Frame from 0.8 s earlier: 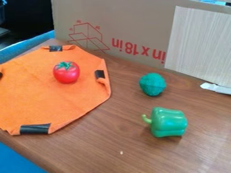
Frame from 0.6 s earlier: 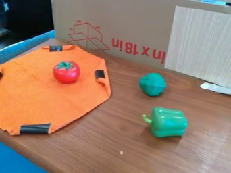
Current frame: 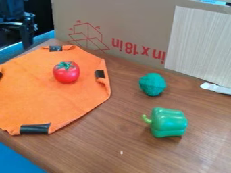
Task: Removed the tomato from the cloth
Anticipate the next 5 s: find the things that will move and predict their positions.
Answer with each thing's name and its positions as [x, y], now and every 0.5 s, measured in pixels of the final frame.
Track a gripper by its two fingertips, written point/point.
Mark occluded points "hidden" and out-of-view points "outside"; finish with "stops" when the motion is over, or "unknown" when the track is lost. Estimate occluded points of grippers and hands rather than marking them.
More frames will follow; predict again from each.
red toy tomato: [66, 72] [66, 72] [66, 72] [66, 72] [66, 72] [66, 72] [68, 75] [70, 78] [72, 92] [73, 116] [75, 135]
black robot gripper: [0, 46]/[27, 49] [23, 50]/[47, 54] [40, 57]/[64, 61] [51, 62]/[74, 66] [58, 64]/[73, 66] [63, 65]/[68, 66] [65, 67]/[69, 68] [68, 70]/[71, 71] [70, 83]/[73, 85] [70, 107]/[74, 109] [72, 126]/[76, 128]

